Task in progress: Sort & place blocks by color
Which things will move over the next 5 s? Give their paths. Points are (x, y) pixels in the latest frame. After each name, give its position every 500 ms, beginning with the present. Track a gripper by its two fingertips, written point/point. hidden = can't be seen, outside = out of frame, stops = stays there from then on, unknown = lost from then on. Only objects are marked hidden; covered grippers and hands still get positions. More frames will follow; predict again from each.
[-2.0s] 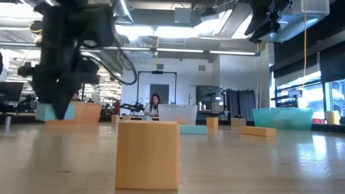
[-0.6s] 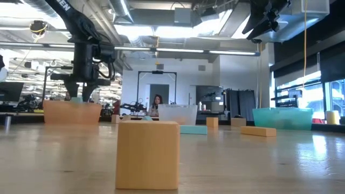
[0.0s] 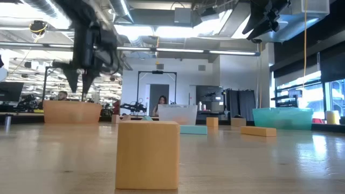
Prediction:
robot's left gripper: (76, 93)/(86, 94) (71, 55)/(82, 50) outside/(4, 23) outside outside outside outside outside (47, 59)/(56, 59) (81, 76)/(87, 78) (79, 91)/(85, 93)
robot's right gripper: (242, 35)/(247, 40) (245, 24)/(243, 33) (244, 23)/(243, 31) (238, 22)/(239, 30) (238, 22)/(238, 29) (238, 22)/(238, 29) (238, 22)/(238, 29) (238, 22)/(238, 29) (239, 16)/(237, 25) (243, 5)/(237, 17) (242, 6)/(237, 18)

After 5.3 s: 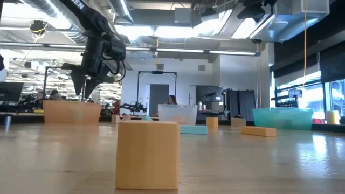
flat orange block: (258, 131) (258, 131) (258, 131) (258, 131) (258, 131) (258, 131) (258, 131) (228, 113) (198, 95) (187, 101) hidden
robot's left gripper: (79, 95)/(86, 98) (94, 91)/(101, 91) (104, 84)/(110, 83) (115, 78)/(121, 76) (121, 52)/(122, 44) (114, 27)/(114, 16) (114, 22)/(113, 11) (114, 22)/(113, 12) (114, 23)/(114, 13) (115, 25)/(115, 16) (114, 32)/(116, 25)
robot's right gripper: (242, 7)/(237, 18) (248, 18)/(246, 30) (257, 53)/(265, 63) (261, 77)/(271, 83) (255, 103)/(267, 106) (256, 135)/(267, 134) (257, 140)/(263, 138) (221, 114)/(226, 114) (190, 86)/(194, 88) (186, 107)/(190, 108) (182, 105)/(191, 108)

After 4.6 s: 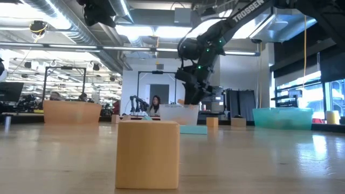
pale pink arch block: (121, 119) (121, 119) (121, 119) (121, 119) (121, 119) (121, 119) (121, 119) (121, 117) (118, 98) (114, 45) (117, 19)
robot's left gripper: (115, 25)/(115, 16) (114, 33)/(116, 27) (114, 64)/(121, 62) (115, 98)/(121, 99) (115, 109)/(121, 110) (121, 112)/(126, 113) (121, 120)/(126, 122) (120, 125)/(122, 126) (119, 104)/(121, 104) (116, 50)/(116, 48) (116, 25)/(114, 23)
robot's right gripper: (186, 107)/(190, 108) (181, 102)/(191, 105) (175, 49)/(181, 55) (172, 21)/(176, 31) (174, 22)/(178, 33) (174, 22)/(178, 33) (174, 22)/(178, 33) (174, 22)/(178, 33) (176, 23)/(178, 33) (174, 17)/(173, 26) outside

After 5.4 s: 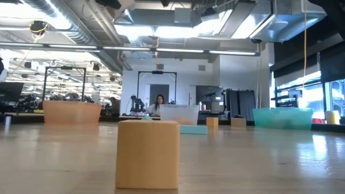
pale pink arch block: (121, 6) (120, 4) (120, 4) (120, 4) (120, 4) (121, 4) (130, 9) (160, 33) (199, 59) (214, 61) (230, 64)
robot's left gripper: (123, 10)/(121, 8) (124, 3)/(121, 1) outside outside outside outside (124, 9)/(120, 6) (121, 16)/(119, 15) (121, 16)/(119, 15) (121, 17)/(120, 17) (119, 26)/(120, 26)
robot's right gripper: outside outside outside outside outside outside outside (156, 29)/(158, 34) (208, 61)/(212, 61) (218, 68)/(223, 68) (227, 65)/(231, 65)

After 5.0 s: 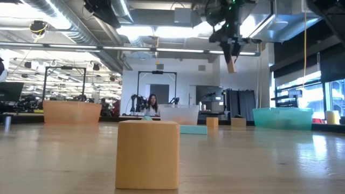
pale pink arch block: (231, 64) (271, 63) (277, 96) (278, 109) (284, 124) stops
robot's left gripper: (119, 27)/(121, 27) (118, 30)/(120, 31) (123, 30)/(123, 28) (124, 30)/(124, 26) (124, 30)/(124, 27) (126, 38)/(125, 34) (156, 64)/(151, 61) (176, 92)/(169, 89) (189, 101)/(183, 99) (194, 113)/(190, 113) (196, 111)/(192, 112)
robot's right gripper: (227, 63)/(232, 63) (263, 63)/(269, 62) (271, 94)/(278, 92) (270, 105)/(278, 103) (261, 98)/(270, 97) (226, 63)/(230, 69) (219, 36)/(220, 43) (226, 19)/(225, 29) (233, 5)/(232, 16) stops

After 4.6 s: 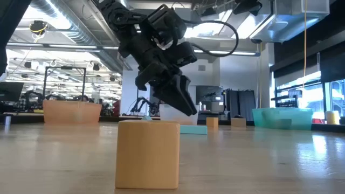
flat teal block: (192, 129) (192, 129) (186, 121) (180, 110) (166, 95) (124, 75) (88, 84) (77, 98) hidden hidden hidden
robot's left gripper: (195, 112)/(191, 113) (196, 111)/(192, 112) (194, 128)/(191, 131) (191, 135)/(188, 137) (174, 93)/(174, 93) (123, 77)/(126, 78) (87, 84)/(92, 86) (77, 98)/(84, 100) (92, 97)/(99, 98) (137, 87)/(136, 90) (149, 102)/(146, 104)
robot's right gripper: (235, 3)/(233, 14) (235, 3)/(233, 14) (235, 3)/(233, 14) (235, 3)/(233, 14) (233, 4)/(232, 14) (226, 19)/(226, 26) (221, 27)/(221, 33) (219, 26)/(218, 31) stops

